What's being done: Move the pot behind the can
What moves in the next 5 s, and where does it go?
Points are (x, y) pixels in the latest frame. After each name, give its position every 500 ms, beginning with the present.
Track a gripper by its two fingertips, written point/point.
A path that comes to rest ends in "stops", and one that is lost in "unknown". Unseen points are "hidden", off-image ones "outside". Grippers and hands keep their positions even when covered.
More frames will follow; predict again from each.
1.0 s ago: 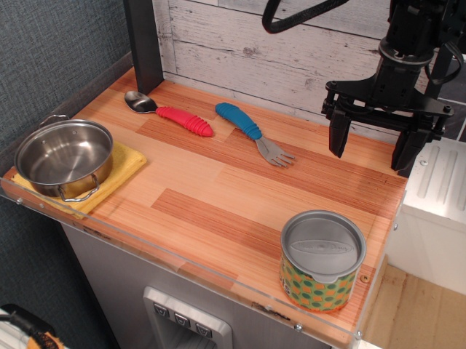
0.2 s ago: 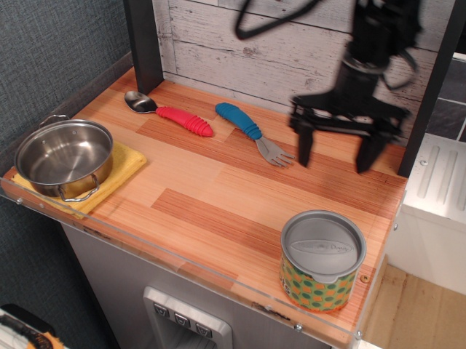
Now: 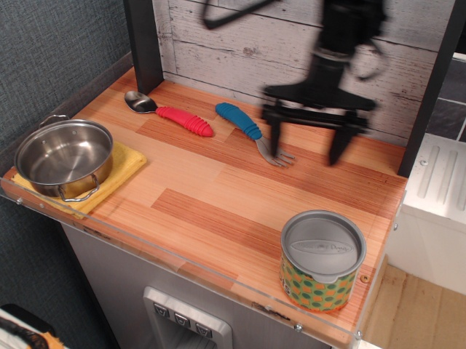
steel pot: (65, 159) (65, 159) (65, 159) (65, 159) (63, 159) (58, 160) (68, 145) (80, 127) (118, 110) (194, 118) (270, 126)
black robot gripper: (274, 158)/(331, 165) (174, 150)/(229, 156) (108, 142)/(162, 148) (84, 145)/(137, 148) (87, 153)/(129, 155) (94, 158)/(114, 160) (105, 143)/(119, 145) (118, 123)/(129, 125) (156, 107)/(166, 110) (232, 117)/(242, 120) (308, 127)/(318, 130)

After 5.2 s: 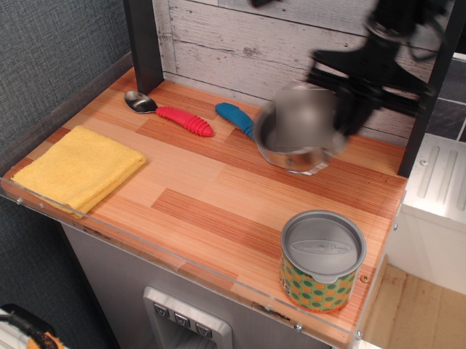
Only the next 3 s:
steel pot: (300, 129) (318, 142) (335, 155) (353, 168) stops
black robot gripper: (339, 131)/(349, 135) (357, 148)/(368, 152) (375, 165)/(387, 169) (394, 183)/(407, 187) (376, 170)/(404, 175) (349, 149)/(395, 155) (322, 129)/(386, 136)

